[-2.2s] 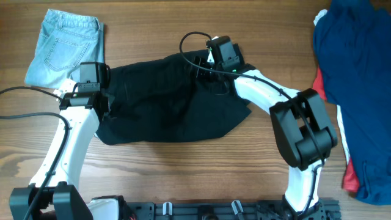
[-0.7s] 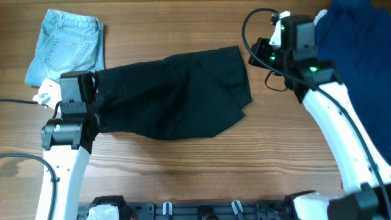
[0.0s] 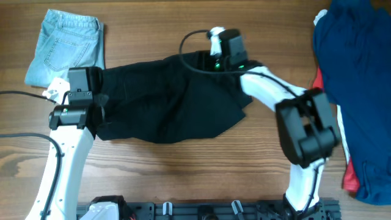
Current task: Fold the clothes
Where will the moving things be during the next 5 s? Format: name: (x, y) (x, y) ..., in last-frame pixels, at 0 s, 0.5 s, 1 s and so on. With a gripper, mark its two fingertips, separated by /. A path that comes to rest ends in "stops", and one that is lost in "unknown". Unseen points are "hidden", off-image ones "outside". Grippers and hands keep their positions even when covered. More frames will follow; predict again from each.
black shorts: (176, 98) (176, 99) (176, 100) (176, 100) (176, 101) (176, 101) (176, 101) (177, 100) (179, 97) (181, 95) (181, 90)
robot's left gripper: (86, 104)/(86, 104) (88, 106)/(88, 106) (88, 107)/(88, 106) (88, 108)/(88, 108) (93, 106)/(93, 106) (107, 109)/(107, 109) (107, 109)/(107, 109) (107, 108)/(107, 108) (106, 106)/(106, 106) (97, 89)/(97, 89) (97, 67)/(97, 67)
robot's right gripper: (187, 60)/(205, 57) (180, 67)/(198, 63) (196, 66)/(196, 66) (255, 52)/(255, 52) (222, 54)/(242, 52) (191, 61)/(207, 58) (190, 67)/(200, 65) (192, 75)/(202, 72) (202, 72)/(202, 72) (231, 63)/(231, 63) (240, 43)/(240, 44)

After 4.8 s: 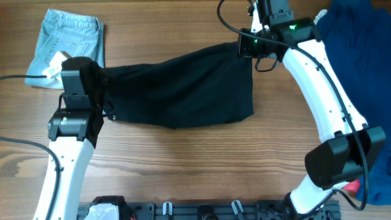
black shorts: (182, 90) (180, 90) (179, 89) (179, 89) (179, 89) (179, 89) (181, 90) (180, 91) (172, 94) (163, 97) (164, 99)
robot's left gripper: (93, 71)/(93, 71) (104, 65)/(104, 65) (92, 81)/(117, 64) (94, 101)/(121, 86) (87, 114)/(113, 96) (100, 106)/(125, 94) (97, 99)/(120, 88) (101, 93)/(122, 84) (120, 94)/(120, 94) (107, 93)/(107, 93) (102, 78)/(102, 78)
robot's right gripper: (242, 47)/(243, 47) (235, 54)/(235, 54) (236, 57)/(258, 59) (231, 67)/(239, 67) (226, 82)/(229, 82) (230, 88)/(234, 89) (234, 89)/(237, 90) (233, 89)/(237, 90) (236, 90)/(236, 90) (234, 93)/(234, 93) (216, 90)/(216, 90)

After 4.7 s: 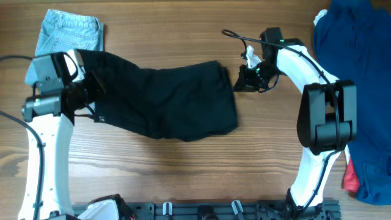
black shorts: (159, 98) (168, 100) (177, 101) (183, 102) (188, 103) (188, 103) (188, 103) (182, 100) (167, 95) (151, 89) (142, 86)
robot's left gripper: (99, 83)/(99, 83) (118, 77)/(118, 77) (153, 79)/(153, 79) (192, 85)/(192, 85) (195, 87)/(210, 86) (198, 88)/(225, 89) (183, 93)/(186, 92) (202, 101)/(202, 101) (218, 116)/(219, 116) (178, 106)/(185, 106) (154, 69)/(181, 68)
robot's right gripper: (234, 90)/(234, 90) (211, 88)/(211, 88) (208, 94)/(208, 94) (208, 91)/(208, 91) (255, 27)/(267, 33) (255, 31)/(271, 38) (256, 32)/(272, 39) (256, 31)/(274, 39) stops

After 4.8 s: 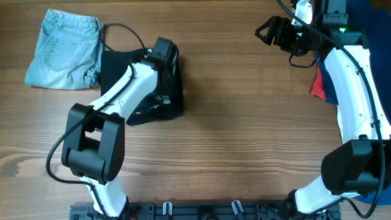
black shorts: (142, 86) (142, 86) (143, 86) (143, 85) (140, 85) (110, 75) (67, 59) (69, 57) (70, 54) (68, 50) (68, 50)
robot's left gripper: (150, 91)/(169, 91) (159, 76)/(184, 75) (159, 82)/(186, 82) (161, 81)/(183, 82) (166, 80)/(167, 80) (107, 43)/(108, 42) (29, 48)/(30, 47) (35, 52)/(35, 51) (42, 42)/(42, 40) (47, 32)/(44, 0) (63, 33)/(81, 10)
robot's right gripper: (256, 32)/(275, 40) (256, 31)/(275, 39) (256, 31)/(276, 39) (256, 31)/(276, 39) (256, 31)/(276, 39) (256, 31)/(276, 38) (256, 31)/(276, 38) (257, 31)/(277, 39) (258, 31)/(279, 38) (260, 29)/(280, 37) (241, 39)/(265, 42)

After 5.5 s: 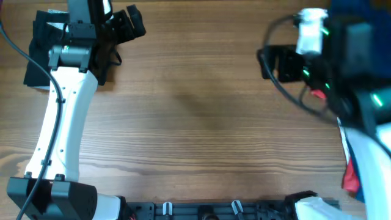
robot's left gripper: (108, 25)/(140, 15) (111, 25)/(143, 16) (111, 25)/(143, 16) (111, 25)/(143, 16) (111, 25)/(143, 16) (111, 25)/(143, 16) (111, 41)/(142, 33) (95, 105)/(124, 97) (93, 112)/(123, 108) (93, 115)/(122, 111) (97, 119)/(125, 114)
robot's right gripper: (260, 53)/(296, 49) (279, 54)/(317, 59) (255, 79)/(289, 68) (255, 120)/(286, 107) (264, 118)/(296, 110) stops

